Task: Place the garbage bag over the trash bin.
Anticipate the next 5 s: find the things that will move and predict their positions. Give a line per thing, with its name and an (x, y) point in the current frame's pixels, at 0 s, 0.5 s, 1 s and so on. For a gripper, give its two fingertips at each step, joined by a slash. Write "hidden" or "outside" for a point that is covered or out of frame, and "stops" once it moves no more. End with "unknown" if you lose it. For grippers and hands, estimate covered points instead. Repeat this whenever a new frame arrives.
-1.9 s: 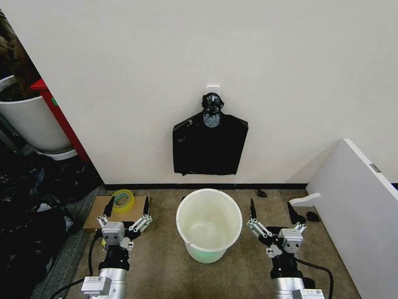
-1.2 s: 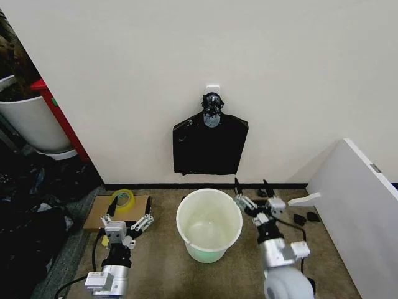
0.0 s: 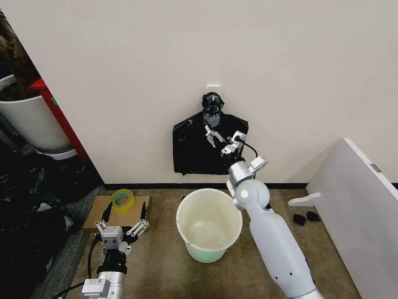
black garbage bag: (210, 141) (210, 141) (210, 141) (210, 141) (210, 145) (211, 153) (213, 162) (213, 162) (211, 158) stops
robot's left gripper: (113, 204)/(143, 204) (110, 203)/(141, 202) (110, 202)/(141, 202) (113, 202)/(143, 201) (115, 202)/(146, 201) (117, 201)/(147, 200) (117, 200)/(147, 200) (119, 199)/(149, 201) (149, 174)/(177, 183) (189, 150)/(213, 166) (210, 150)/(234, 163)
robot's right gripper: (218, 126)/(205, 121) (215, 121)/(209, 118) (214, 122)/(214, 122) (214, 149)/(214, 149) (214, 184)/(214, 184) (213, 219)/(213, 219) (209, 238)/(209, 238) (213, 234)/(213, 234) (223, 207)/(223, 207) (217, 208)/(217, 208) (219, 208)/(219, 208)

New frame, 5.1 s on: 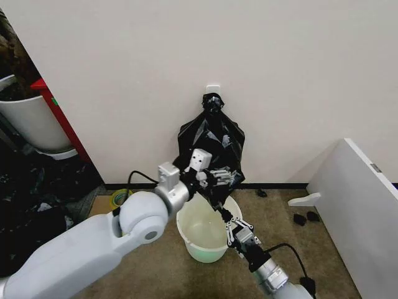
black garbage bag: (211, 156) (211, 156) (211, 157) (211, 153) (211, 148) (210, 148) (210, 148) (209, 148) (208, 148) (208, 148) (213, 153)
robot's left gripper: (213, 153)/(237, 165) (218, 155)/(240, 165) (224, 159)/(233, 162) (218, 155)/(218, 155) (194, 131)/(194, 131) (191, 135)/(191, 135) (190, 140)/(190, 140) (189, 143)/(189, 143) (188, 146)/(188, 146) (186, 146)/(186, 146) (183, 146)/(183, 146)
robot's right gripper: (219, 207)/(219, 208) (219, 209)/(219, 209) (220, 205)/(220, 205) (221, 203)/(221, 203) (225, 201)/(220, 203) (259, 182)/(238, 190) (232, 162)/(209, 170) (224, 163)/(204, 170) (224, 164)/(208, 171) (221, 165)/(217, 167) (227, 163)/(227, 163)

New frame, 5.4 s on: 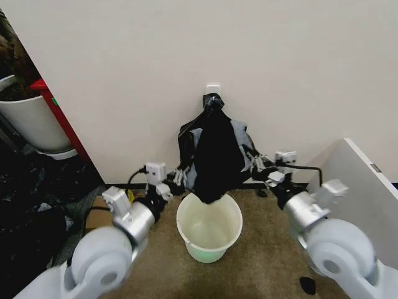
black garbage bag: (217, 157) (219, 179) (210, 184) (188, 196) (195, 203) (202, 211) (209, 219) (209, 227) (208, 234) stops
robot's left gripper: (192, 163)/(192, 163) (191, 178)/(191, 178) (168, 156)/(169, 156) (169, 158)/(169, 158) (193, 166)/(193, 166) (183, 182)/(183, 182) (174, 202)/(174, 202) (165, 221)/(165, 221) (162, 237)/(162, 237) (159, 241)/(159, 241) (156, 236)/(162, 236)
robot's right gripper: (245, 145)/(245, 145) (243, 169)/(243, 169) (227, 163)/(227, 163) (207, 169)/(207, 169) (224, 171)/(224, 171) (225, 184)/(225, 184) (242, 206)/(242, 206) (252, 220)/(252, 220) (250, 236)/(250, 236) (248, 241)/(248, 241) (248, 241)/(245, 241)

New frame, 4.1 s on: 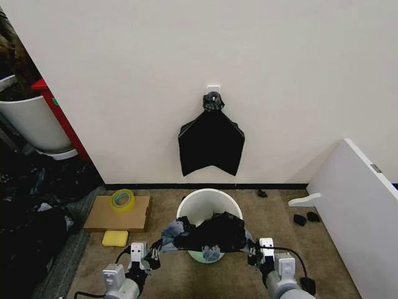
robot's left gripper: (160, 241)/(160, 241) (159, 235)/(159, 235) (152, 237)/(162, 237) (146, 245)/(168, 243) (134, 233)/(156, 229) (130, 229)/(153, 232) (138, 221)/(159, 232) (114, 210)/(140, 210) (113, 222)/(143, 224) (116, 233)/(147, 236) (117, 232)/(147, 236)
robot's right gripper: (250, 240)/(249, 240) (247, 239)/(247, 239) (250, 242)/(244, 242) (261, 242)/(241, 242) (268, 240)/(243, 238) (269, 232)/(243, 231) (265, 223)/(239, 223) (244, 200)/(226, 213) (227, 188)/(215, 203) (209, 187)/(203, 201) (209, 193)/(207, 197)

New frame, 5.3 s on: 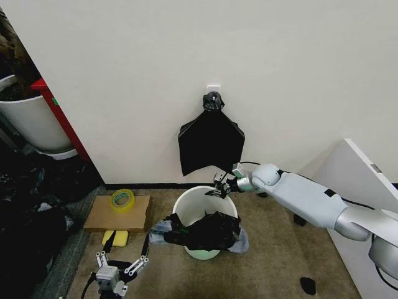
black garbage bag: (202, 232) (205, 229) (207, 225) (210, 221) (201, 211) (195, 211) (194, 215) (195, 213) stops
pale green trash bin: (205, 222) (210, 219) (216, 216) (221, 214) (216, 209) (209, 210) (209, 214) stops
robot's left gripper: (116, 233)/(147, 236) (113, 230)/(143, 232) (113, 224)/(142, 224) (114, 220)/(144, 221) (114, 220)/(144, 220) (112, 221)/(142, 221) (114, 219)/(143, 218) (113, 219)/(142, 217) (113, 220)/(142, 218) (114, 225)/(143, 223) (115, 224)/(143, 222)
robot's right gripper: (206, 193)/(206, 193) (212, 189)/(212, 190) (223, 190)/(223, 190) (239, 191)/(238, 191) (242, 189)/(242, 189) (234, 197)/(234, 197) (234, 204)/(234, 204) (240, 199)/(231, 198) (242, 189)/(222, 189) (213, 202)/(200, 206) (204, 202)/(201, 203)

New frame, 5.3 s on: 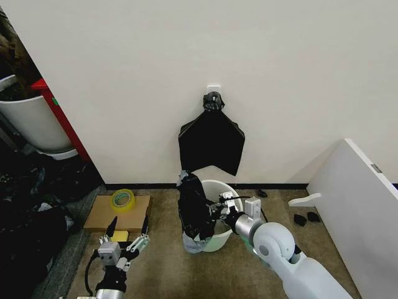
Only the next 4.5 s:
black garbage bag: (196, 212) (200, 209) (201, 210) (201, 211) (201, 211) (201, 211) (201, 211) (198, 206) (199, 204) (205, 206)
pale green trash bin: (211, 215) (211, 215) (211, 215) (211, 215) (211, 215) (211, 215) (211, 214) (208, 207) (205, 208) (203, 211)
robot's left gripper: (118, 218)/(146, 217) (138, 201)/(165, 204) (167, 210)/(190, 212) (173, 207)/(194, 206) (179, 208)/(198, 205) (183, 211)/(192, 209) (186, 210)/(186, 210) (181, 204)/(181, 204) (173, 207)/(174, 207) (172, 213)/(172, 213)
robot's right gripper: (204, 201)/(204, 201) (224, 198)/(224, 198) (223, 199)/(223, 199) (224, 200)/(224, 200) (225, 200)/(225, 200) (225, 201)/(225, 201) (225, 201)/(225, 201) (227, 195)/(227, 195) (232, 190)/(232, 190) (261, 200)/(261, 200)

